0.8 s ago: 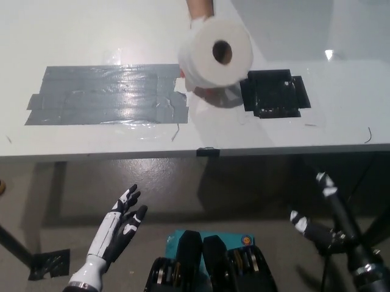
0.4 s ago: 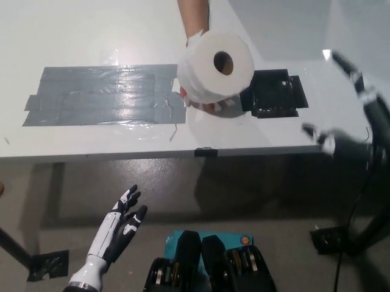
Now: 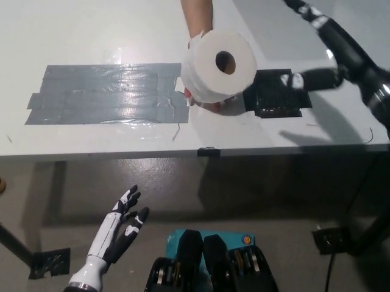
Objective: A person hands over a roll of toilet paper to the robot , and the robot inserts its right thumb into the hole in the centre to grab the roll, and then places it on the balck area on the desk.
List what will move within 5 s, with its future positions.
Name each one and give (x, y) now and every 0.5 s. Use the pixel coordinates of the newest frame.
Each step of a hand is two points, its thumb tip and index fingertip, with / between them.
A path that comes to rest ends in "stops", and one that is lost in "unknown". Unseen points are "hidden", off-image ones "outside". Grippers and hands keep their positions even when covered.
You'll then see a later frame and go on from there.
left robot hand: (147, 208)/(136, 186) (152, 209)/(139, 185) (158, 209)/(143, 182) (158, 209)/(147, 180) (159, 210)/(150, 181) (160, 211)/(150, 181) (159, 211)/(151, 182) (159, 210)/(153, 181) (161, 205)/(154, 175) (166, 203)/(155, 172) (165, 196)/(156, 164)
right robot hand: (282, 78)/(279, 0) (247, 73)/(244, 10) (223, 82)/(223, 19) (232, 60)/(223, 0) (234, 41)/(233, 0) (230, 54)/(231, 0) (233, 63)/(235, 6) (228, 70)/(229, 17) (221, 76)/(221, 25) (218, 75)/(218, 36) (223, 74)/(232, 46)
human hand: (187, 96)/(216, 108) (190, 95)/(219, 107) (190, 96)/(218, 109) (187, 97)/(216, 110) (188, 96)/(218, 108) (189, 96)/(219, 108) (193, 95)/(222, 108) (195, 95)/(223, 110) (192, 98)/(221, 110) (190, 99)/(218, 109) (185, 87)/(207, 107)

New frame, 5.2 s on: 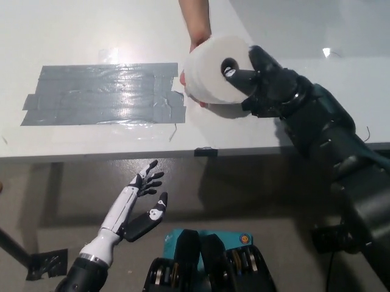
white toilet paper roll: (221, 70) (241, 71) (272, 30) (290, 9) (302, 54) (302, 80) (285, 84) stops
left robot hand: (165, 193)/(157, 161) (166, 195)/(157, 163) (165, 195)/(158, 164) (162, 194)/(157, 164) (162, 193)/(155, 162) (163, 193)/(155, 162) (163, 193)/(156, 162) (163, 193)/(158, 162) (165, 188)/(157, 160) (155, 198)/(154, 175) (148, 227)/(149, 206)
right robot hand: (225, 73)/(238, 50) (252, 74)/(268, 82) (287, 33)/(292, 64) (312, 6)/(321, 43) (314, 52)/(337, 79) (311, 77)/(336, 88) (292, 63)/(298, 43) (292, 29)/(306, 2) (285, 36)/(306, 0) (268, 145)/(285, 78) (263, 231)/(293, 158)
human hand: (183, 83)/(203, 106) (188, 69)/(204, 96) outside outside outside outside outside outside outside outside outside

